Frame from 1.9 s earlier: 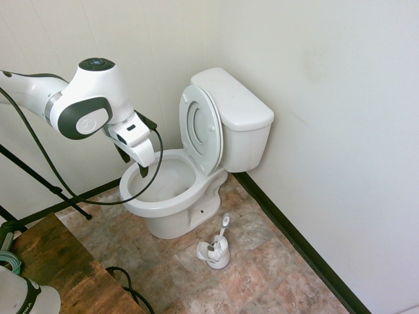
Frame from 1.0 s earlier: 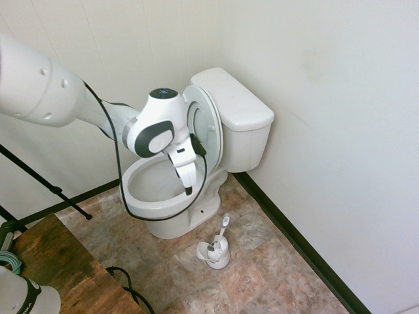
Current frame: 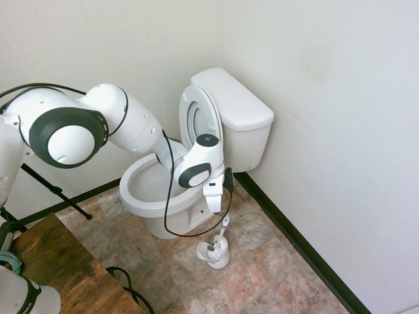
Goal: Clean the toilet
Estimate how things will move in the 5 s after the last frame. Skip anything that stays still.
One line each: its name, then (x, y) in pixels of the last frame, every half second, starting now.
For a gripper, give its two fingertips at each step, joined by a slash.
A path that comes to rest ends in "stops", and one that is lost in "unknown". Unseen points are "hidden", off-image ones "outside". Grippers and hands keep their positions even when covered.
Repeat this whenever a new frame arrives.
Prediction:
white toilet brush: (218, 239) (218, 239) (218, 239) (218, 239) (218, 239) (218, 239) (218, 239) (215, 240) (212, 242) (183, 215) (154, 187)
robot gripper: (211, 196)/(217, 214) (221, 207)/(225, 224) (224, 213)/(227, 228) (223, 215)/(225, 229) (223, 218)/(225, 229) (225, 220)/(226, 227) (226, 222)/(226, 226) (218, 225)/(219, 229) (210, 229)/(211, 233) (177, 196)/(179, 200) (143, 164)/(146, 167)

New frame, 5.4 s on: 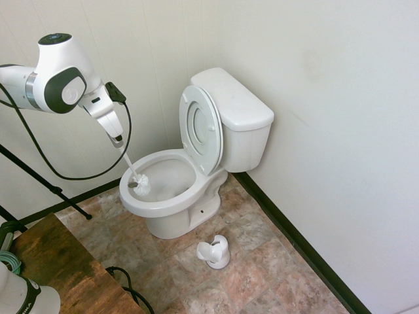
white toilet brush: (130, 166) (133, 162) (141, 156) (157, 157) (164, 158) (162, 160) (158, 165) (157, 172) (168, 175) (179, 170) (176, 163)
robot gripper: (117, 138)/(119, 141) (123, 137)/(125, 140) (134, 134)/(137, 137) (150, 134)/(152, 136) (158, 134)/(160, 137) (156, 136)/(158, 139) (150, 141)/(153, 143) (150, 150)/(152, 152) (163, 154)/(166, 156) (175, 148)/(178, 150) (171, 140)/(173, 143)

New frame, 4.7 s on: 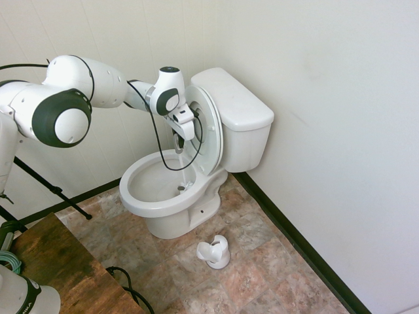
white toilet brush: (183, 168) (172, 161) (161, 161) (152, 150) (154, 140) (162, 150) (168, 194) (183, 207) (198, 221) (206, 234) (209, 237)
robot gripper: (179, 145)/(181, 148) (167, 137)/(170, 140) (155, 136)/(157, 139) (145, 125)/(148, 127) (144, 114)/(147, 116) (150, 123)/(152, 126) (158, 173)/(160, 177) (176, 189)/(178, 193) (197, 204)/(198, 208) (207, 215)/(209, 218) (211, 219)/(213, 222)

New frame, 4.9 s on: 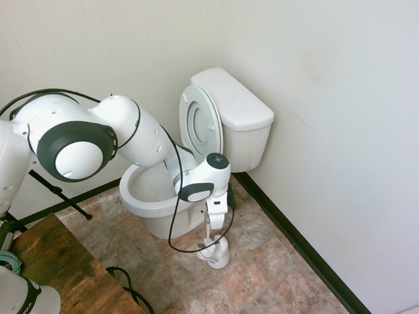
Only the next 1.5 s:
white toilet brush: (208, 236) (212, 240) stops
robot gripper: (210, 218)/(212, 222) (214, 223)/(216, 227) (217, 225)/(219, 228) (218, 225)/(220, 229)

